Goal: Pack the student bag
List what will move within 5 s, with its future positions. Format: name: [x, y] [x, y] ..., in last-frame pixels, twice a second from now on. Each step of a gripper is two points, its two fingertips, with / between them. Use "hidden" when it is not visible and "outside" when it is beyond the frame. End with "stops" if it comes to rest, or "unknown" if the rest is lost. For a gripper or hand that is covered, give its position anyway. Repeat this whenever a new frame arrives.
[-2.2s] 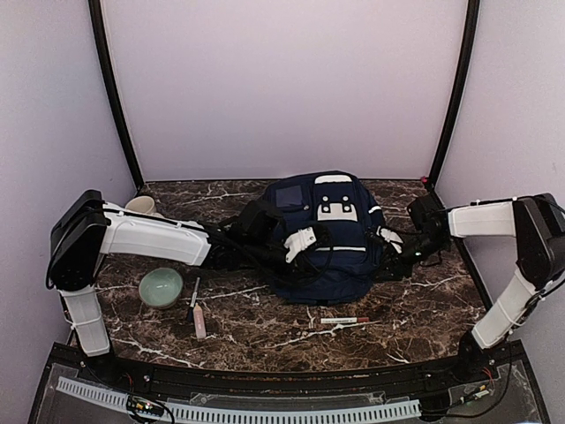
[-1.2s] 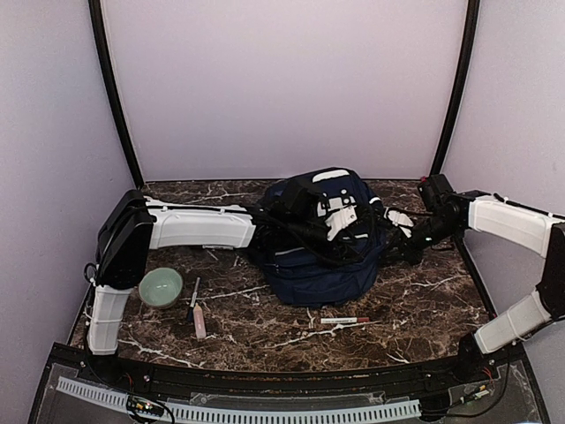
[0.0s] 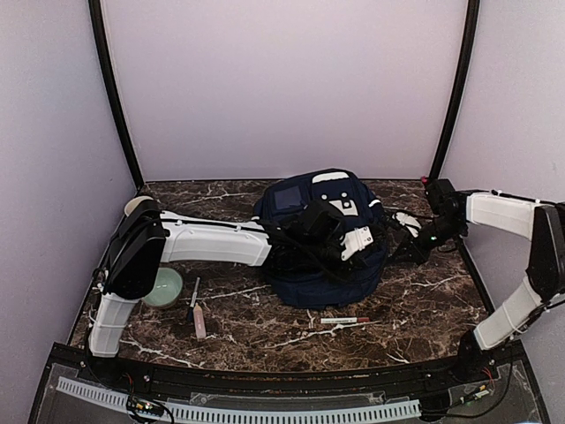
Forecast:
white marker with red cap: [344, 320] [344, 320] [344, 320] [344, 320] [344, 320] [344, 320] [344, 320] [344, 320] [344, 320] [346, 319] [358, 307]
left gripper: [362, 269]/[365, 265] [362, 267]/[365, 264] [369, 258]/[373, 254] [371, 263]/[376, 257] [335, 273]/[345, 264] [288, 285]/[305, 273] [263, 290]/[282, 276] [265, 287]/[282, 274] [259, 291]/[276, 277] [259, 290]/[276, 276] [275, 280]/[293, 266]
right gripper: [390, 256]/[393, 260] [390, 242]/[394, 245] [391, 226]/[395, 230] [407, 209]/[416, 217] [392, 229]/[401, 240] [368, 261]/[376, 274] [352, 285]/[358, 298] [348, 302]/[352, 314] [346, 314]/[349, 325] [345, 315]/[347, 322] [356, 305]/[358, 311]

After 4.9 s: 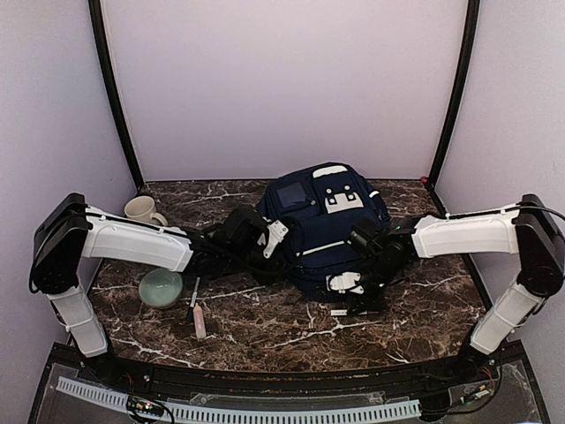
white marker with red cap: [355, 312] [382, 277] [397, 266] [395, 265] [395, 265] [394, 257] [390, 203] [373, 214] [363, 217] [351, 210] [348, 207]
left gripper: [271, 282]/[290, 268] [307, 270]/[320, 258] [327, 275]/[337, 264] [330, 278]/[337, 267] [332, 268]/[335, 264] [330, 234]/[334, 229] [330, 208]/[334, 203] [329, 200]/[333, 196] stops
right gripper: [353, 309]/[355, 315] [379, 274]/[380, 281] [394, 262]/[393, 268] [394, 261]/[392, 268] [394, 261]/[392, 267] [393, 252]/[391, 259] [388, 199]/[386, 205] [373, 210]/[371, 216] [360, 215]/[360, 221] [353, 219]/[357, 231] [341, 247]/[347, 261]

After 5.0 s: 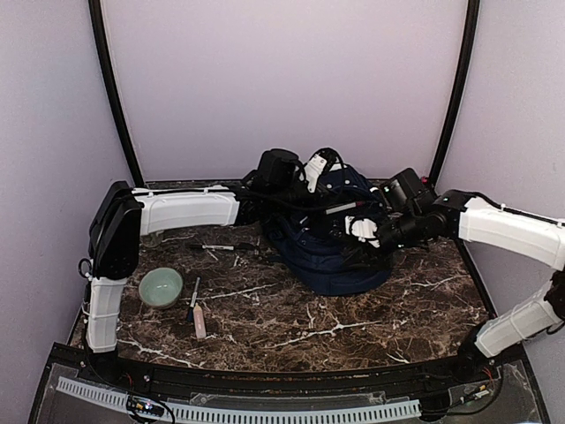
navy blue backpack: [328, 228] [328, 222] [328, 217] [327, 215] [326, 216] [325, 216] [325, 216] [324, 217] [320, 220] stops
white marker with purple cap: hidden hidden [309, 275] [308, 274] [305, 277] [304, 289] [319, 321] [320, 323] [320, 324] [323, 315] [334, 278]
left gripper: [328, 201]/[331, 196] [328, 204]/[331, 199] [325, 205]/[329, 200] [318, 202]/[321, 197] [318, 203]/[321, 198] [318, 205]/[321, 201] [320, 208]/[323, 204] [319, 209]/[323, 205] [316, 210]/[319, 206] [311, 210]/[314, 206] [311, 211]/[314, 207]
right gripper: [340, 250]/[346, 264] [354, 243]/[360, 257] [355, 249]/[362, 261] [324, 278]/[331, 291] [312, 277]/[318, 287] [318, 288]/[321, 295] [335, 318]/[336, 325] [333, 320]/[335, 327] [326, 320]/[328, 327] [323, 312]/[324, 319] [338, 275]/[338, 282]

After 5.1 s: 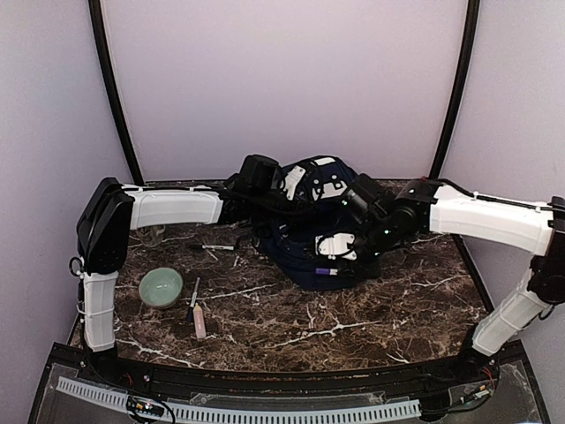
navy blue backpack: [317, 223] [318, 223] [318, 223] [318, 223] [318, 223] [318, 223] [318, 223] [318, 223] [318, 223] [322, 225] [340, 230]
white marker with purple cap: [336, 272] [340, 222] [330, 214] hidden hidden [336, 215] [336, 216] [335, 216] [336, 218] [339, 222] [351, 231]
left gripper: [311, 211]/[314, 207] [308, 206]/[312, 201] [305, 201]/[308, 196] [306, 201]/[309, 197] [306, 203]/[310, 198] [306, 212]/[309, 208] [304, 216]/[308, 211] [303, 216]/[308, 209] [281, 213]/[289, 204] [269, 235]/[277, 225] [284, 230]/[291, 223]
right gripper: [340, 269]/[341, 276] [342, 219]/[343, 227] [333, 212]/[334, 219] [337, 213]/[341, 224] [345, 216]/[352, 230] [357, 217]/[364, 228] [350, 209]/[355, 219] [345, 205]/[349, 212] [348, 210]/[350, 215] [353, 210]/[356, 214] [358, 216]/[361, 221]

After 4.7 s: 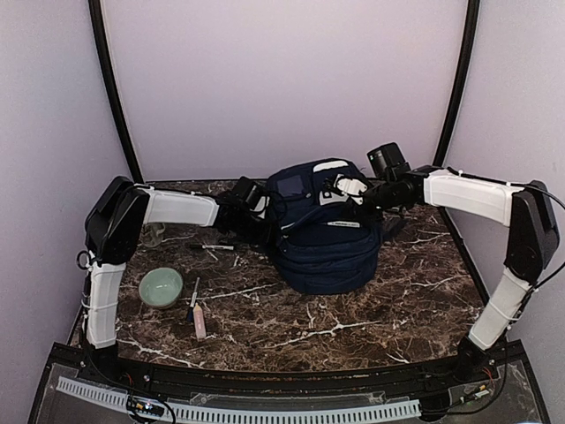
navy blue backpack: [324, 226] [344, 232] stops
white marker with purple cap: [341, 223] [354, 232] [355, 233] [355, 233] [355, 233] [355, 234] [354, 236] [353, 236] [353, 236] [353, 236] [355, 230]
pink highlighter: [200, 321] [200, 321] [200, 321] [200, 321] [200, 321] [200, 321] [200, 321] [207, 318] [217, 310] [245, 274] [297, 230]
left gripper: [268, 246]/[276, 238] [281, 230]/[288, 223] [245, 249]/[256, 242] [212, 277]/[228, 272] [190, 310]/[210, 308] [185, 321]/[207, 320] [187, 325]/[212, 324] [200, 321]/[215, 321] [212, 312]/[223, 313] [240, 279]/[249, 278] [291, 241]/[298, 237]
right gripper: [356, 208]/[358, 213] [359, 218]/[361, 223] [361, 220]/[363, 224] [362, 221]/[365, 225] [362, 221]/[365, 225] [361, 222]/[364, 226] [360, 223]/[363, 228] [360, 224]/[362, 229] [359, 225]/[361, 230] [358, 222]/[361, 227] [360, 211]/[363, 216]

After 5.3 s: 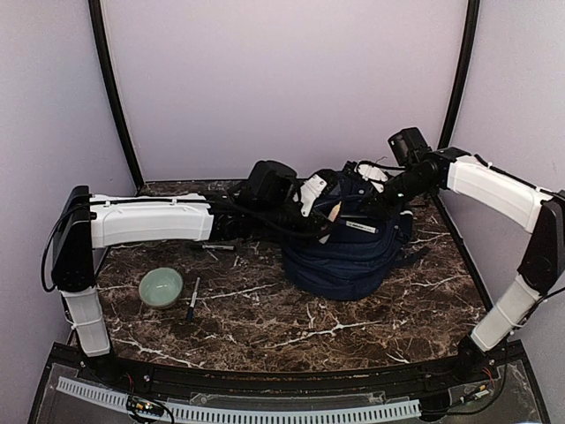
navy blue backpack: [346, 234] [351, 247] [352, 248] [352, 250] [351, 252] stops
white marker with purple cap: [358, 225] hidden hidden hidden hidden [345, 237] stops
pink highlighter: [330, 222] hidden hidden [353, 234] [349, 236] [344, 240] stops
left gripper: [322, 234]/[329, 230] [356, 253]/[361, 247] [374, 239]/[378, 233] [365, 247]/[371, 237] [336, 275]/[345, 262] [281, 302]/[294, 290] [216, 299]/[234, 295] [199, 290]/[222, 292] [197, 284]/[224, 288] [196, 280]/[228, 285] [206, 280]/[240, 287]
right gripper: [363, 204]/[365, 208] [372, 206]/[375, 210] [373, 206]/[376, 210] [372, 207]/[375, 211] [369, 210]/[371, 214] [366, 214]/[369, 219] [366, 218]/[369, 222] stops

